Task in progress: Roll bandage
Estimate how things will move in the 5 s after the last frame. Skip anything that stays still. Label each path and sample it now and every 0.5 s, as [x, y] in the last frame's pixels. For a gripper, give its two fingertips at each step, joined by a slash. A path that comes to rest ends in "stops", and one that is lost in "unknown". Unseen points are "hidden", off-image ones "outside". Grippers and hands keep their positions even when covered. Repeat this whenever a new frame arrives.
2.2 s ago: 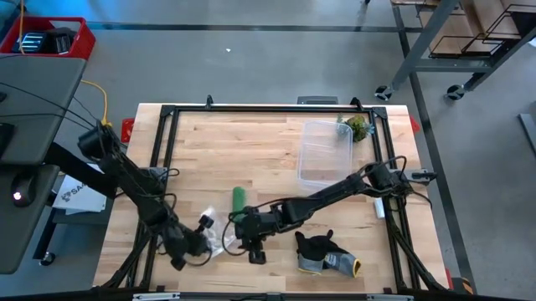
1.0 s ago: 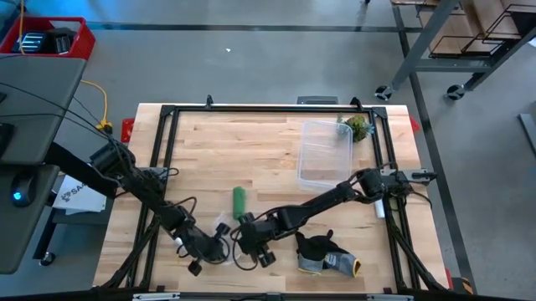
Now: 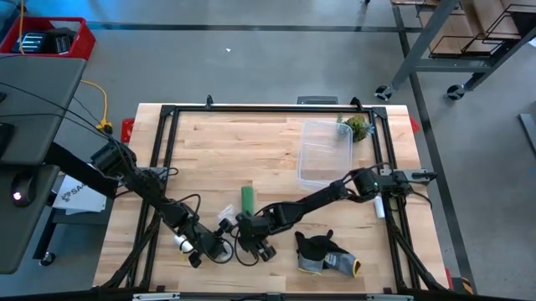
white gauze bandage: [229, 231] [229, 231] [232, 232] [229, 227] [227, 223] [224, 219] [227, 219] [229, 218] [231, 218] [229, 219] [226, 221]
green sponge: [247, 202] [247, 202] [249, 202] [252, 201] [255, 200] [258, 199] [259, 199] [262, 200] stops
robot's left gripper: [226, 254]/[226, 254] [226, 254]/[226, 254] [227, 250]/[227, 250] [218, 237]/[217, 238] [219, 238]/[219, 238] [223, 241]/[223, 241] [226, 240]/[226, 240] [232, 235]/[232, 235] [232, 232]/[230, 235] [216, 222]/[212, 229] [210, 214]/[207, 223]
robot's right gripper: [246, 246]/[243, 241] [246, 247]/[246, 246] [249, 252]/[249, 252] [237, 253]/[237, 253] [236, 245]/[236, 245] [244, 238]/[239, 229] [249, 236]/[247, 233] [258, 240]/[257, 239] [257, 240]/[257, 240] [245, 237]/[245, 237] [230, 222]/[230, 222]

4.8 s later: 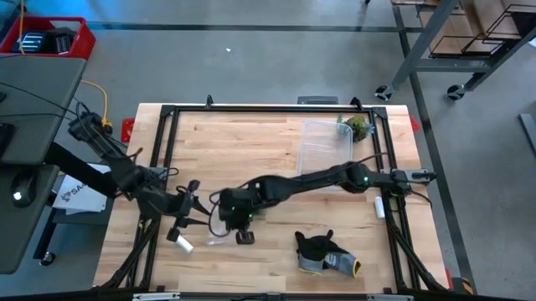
white gauze bandage: [226, 220] [225, 222] [226, 222] [226, 222] [226, 222] [228, 224] [228, 225] [229, 227] [229, 227] [234, 227] [228, 207]
robot's left gripper: [211, 217]/[208, 225] [213, 223]/[210, 231] [216, 223]/[215, 231] [215, 213]/[216, 220] [216, 213]/[216, 220] [216, 212]/[217, 219] [212, 219]/[214, 225] [209, 228]/[211, 233] [215, 231]/[217, 236] [208, 214]/[208, 220] [216, 204]/[212, 213]
robot's right gripper: [230, 230]/[230, 230] [237, 226]/[237, 226] [251, 248]/[251, 248] [242, 237]/[242, 232] [245, 237]/[242, 226] [249, 237]/[251, 227] [251, 234]/[259, 227] [244, 233]/[253, 230] [251, 233]/[251, 233] [252, 225]/[252, 225] [245, 205]/[245, 205]

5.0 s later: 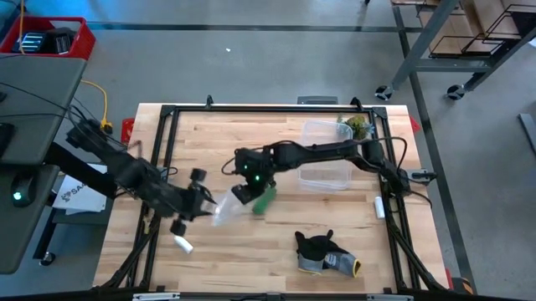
white gauze bandage: [228, 207] [229, 202] [231, 203] [238, 208] [242, 212] stops
robot's left gripper: [216, 204]/[212, 213] [228, 200]/[226, 214] [231, 200]/[231, 215] [231, 205]/[231, 220] [237, 222]/[237, 236] [237, 221]/[238, 234] [240, 225]/[241, 238] [241, 226]/[241, 237] [236, 225]/[238, 235] [238, 227]/[239, 237] [241, 233]/[241, 241]
robot's right gripper: [245, 205]/[245, 205] [242, 199]/[242, 199] [243, 198]/[243, 198] [251, 217]/[251, 217] [250, 219]/[250, 219] [254, 225]/[254, 225] stops

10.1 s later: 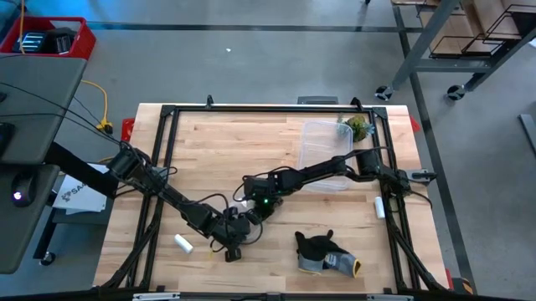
robot's left gripper: [245, 233]/[245, 233] [244, 230]/[244, 230] [248, 229]/[248, 230] [252, 228]/[252, 228] [248, 229]/[248, 229] [243, 226]/[243, 226] [253, 230]/[253, 230] [260, 233]/[260, 233] [245, 211]/[245, 211] [234, 215]/[234, 215] [237, 225]/[237, 225]
robot's right gripper: [256, 229]/[256, 229] [259, 220]/[259, 220] [256, 223]/[256, 223] [255, 225]/[255, 225] [256, 225]/[256, 225] [259, 227]/[259, 227] [257, 230]/[257, 230] [244, 224]/[244, 224] [246, 208]/[246, 208] [254, 213]/[254, 213] [249, 218]/[249, 218]

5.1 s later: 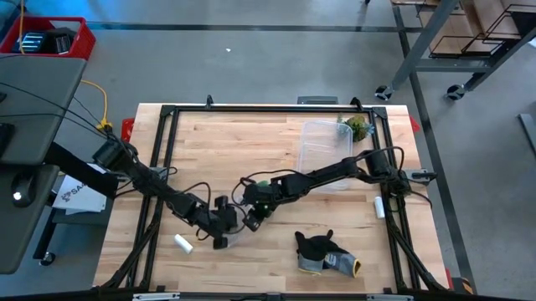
white gauze bandage: [236, 223] [237, 223] [239, 222] [240, 221] [240, 221] [240, 223] [240, 224] [242, 226] [246, 227] [249, 229] [250, 233]
robot's left gripper: [236, 227]/[236, 227] [238, 223]/[238, 223] [240, 221]/[240, 221] [247, 222]/[247, 222] [249, 217]/[249, 217] [249, 218]/[249, 218] [248, 223]/[248, 223] [253, 228]/[253, 228] [254, 226]/[254, 226] [252, 227]/[252, 227] [247, 234]/[247, 234]
robot's right gripper: [249, 221]/[250, 219] [264, 233]/[268, 227] [259, 231]/[264, 232] [259, 221]/[264, 223] [258, 221]/[261, 222] [252, 220]/[254, 220] [249, 219]/[254, 217] [245, 224]/[247, 219] [248, 224]/[251, 219] [249, 226]/[250, 226] [250, 229]/[250, 229]

